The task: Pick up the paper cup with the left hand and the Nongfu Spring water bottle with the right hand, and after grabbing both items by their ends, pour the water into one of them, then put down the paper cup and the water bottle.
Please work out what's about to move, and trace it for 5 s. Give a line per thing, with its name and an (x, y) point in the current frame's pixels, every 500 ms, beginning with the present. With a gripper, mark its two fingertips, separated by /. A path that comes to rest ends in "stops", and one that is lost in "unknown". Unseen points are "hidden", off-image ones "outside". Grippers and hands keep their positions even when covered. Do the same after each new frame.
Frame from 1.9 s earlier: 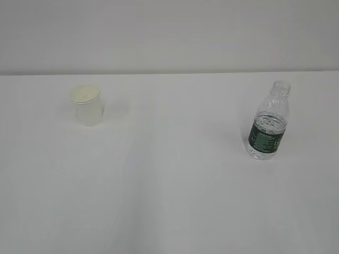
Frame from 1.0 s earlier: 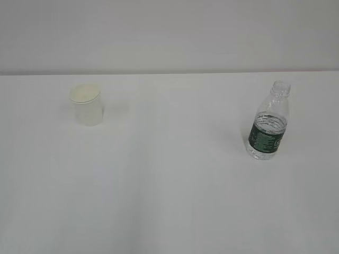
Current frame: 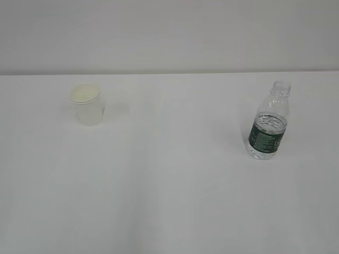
robot's left gripper: outside outside outside outside outside outside outside outside outside outside outside/(8, 117)
robot's right gripper: outside outside outside outside outside outside outside outside outside outside (330, 98)/outside

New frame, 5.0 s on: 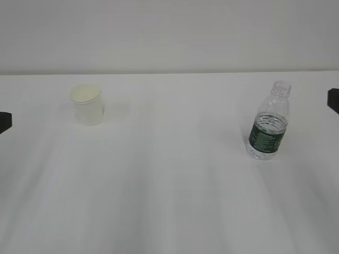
robot's left gripper: outside/(8, 117) outside/(24, 127) (7, 144)/(34, 148) (7, 166)/(33, 171) (17, 173)/(42, 180) (25, 163)/(50, 169) (22, 171)/(49, 178) (23, 174)/(52, 182) (23, 166)/(53, 172) (33, 159)/(62, 163) (33, 162)/(61, 166)
robot's right gripper: (330, 98)/outside (310, 110)/outside (300, 127)/(335, 120) (297, 169)/(329, 163) (298, 181)/(330, 173) (295, 179)/(326, 170) (274, 187)/(302, 175) (285, 187)/(316, 175) (287, 180)/(318, 169) (284, 163)/(315, 153) (280, 168)/(311, 159)

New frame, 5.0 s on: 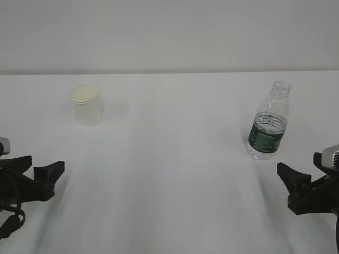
robot's left gripper: (32, 161)/(59, 165) (37, 142)/(60, 147) (35, 141)/(57, 145) (34, 141)/(56, 145) (33, 140)/(55, 144) stops
robot's right gripper: (280, 169)/(310, 159) (280, 169)/(310, 160) (276, 158)/(306, 149) (269, 161)/(298, 153) (261, 156)/(289, 151) (256, 149)/(283, 145) (251, 150)/(277, 146) (251, 139)/(277, 136) (249, 131)/(275, 128) (247, 124)/(273, 121) (246, 126)/(272, 123)

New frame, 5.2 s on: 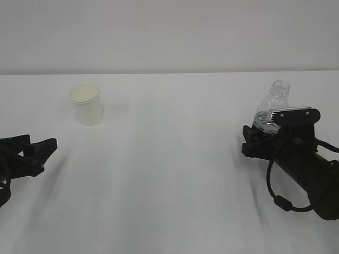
clear water bottle with green label: (268, 123) (268, 123) (268, 122) (264, 120) (272, 107) (282, 93) (282, 85) stops
robot's left gripper: (30, 140)/(52, 143) (30, 140)/(52, 143) (30, 140)/(52, 143) (30, 140)/(52, 143) (30, 140)/(52, 143) (30, 140)/(53, 144) (36, 142)/(61, 146) (43, 126)/(67, 130) (58, 123)/(80, 127) (64, 106)/(85, 111) (68, 111)/(88, 115)
robot's right gripper: (245, 131)/(271, 128) (246, 130)/(271, 127) (247, 130)/(266, 127) (242, 129)/(261, 126) (249, 121)/(269, 117) (256, 104)/(278, 100) (256, 100)/(278, 95) stops

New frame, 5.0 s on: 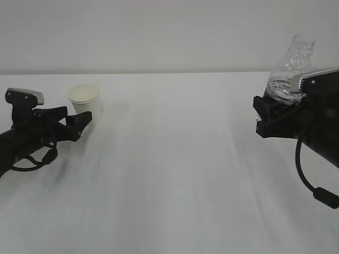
white paper cup: (87, 105) (89, 104) (95, 103) (96, 102) (100, 101) (100, 101) (99, 98) (98, 95) (94, 92) (79, 89) (81, 93)
clear water bottle with green label: (283, 86) (283, 86) (283, 86) (282, 86) (280, 88) (279, 91) (279, 93) (278, 95) (278, 95) (281, 87) (281, 86)
robot's left gripper: (68, 111)/(88, 115) (82, 107)/(101, 111) (86, 107)/(105, 112) (88, 102)/(107, 107) (97, 107)/(115, 112) (99, 102)/(115, 106) (105, 105)/(120, 110) (103, 102)/(116, 110) (98, 90)/(112, 98) (86, 91)/(101, 100) (86, 92)/(101, 102)
robot's right gripper: (256, 102)/(278, 96) (256, 102)/(278, 96) (256, 102)/(278, 96) (256, 102)/(278, 96) (255, 103)/(276, 97) (254, 107)/(275, 100) (254, 107)/(275, 101) (253, 109)/(274, 102) (252, 111)/(273, 103) (252, 104)/(274, 96) (253, 103)/(274, 94)

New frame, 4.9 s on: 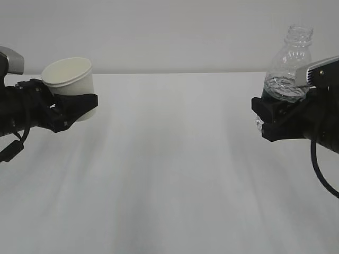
white paper cup: (70, 88) (116, 107) (158, 130) (173, 146) (185, 155) (193, 160) (194, 160) (195, 160) (202, 167) stops
clear water bottle with green label: (283, 84) (274, 92) (270, 96) (266, 95) (261, 94) (255, 93) (250, 93) (247, 94) (247, 98) (247, 103) (248, 103)
robot's left gripper: (79, 90)/(95, 99) (126, 108)/(140, 122) (168, 129)/(181, 150) (185, 153)/(196, 174) (185, 148)/(197, 171) (199, 156)/(210, 180) (200, 156)/(211, 181) (200, 156)/(211, 181) (208, 162)/(219, 189) (207, 164)/(217, 192) (207, 164)/(217, 192)
robot's right gripper: (254, 103)/(276, 94) (247, 112)/(267, 102) (242, 117)/(261, 105) (239, 120)/(258, 107) (233, 116)/(250, 101) (230, 118)/(245, 100) (226, 113)/(239, 93) (227, 115)/(238, 92) (229, 118)/(238, 93) (231, 119)/(238, 93) (233, 118)/(237, 91)

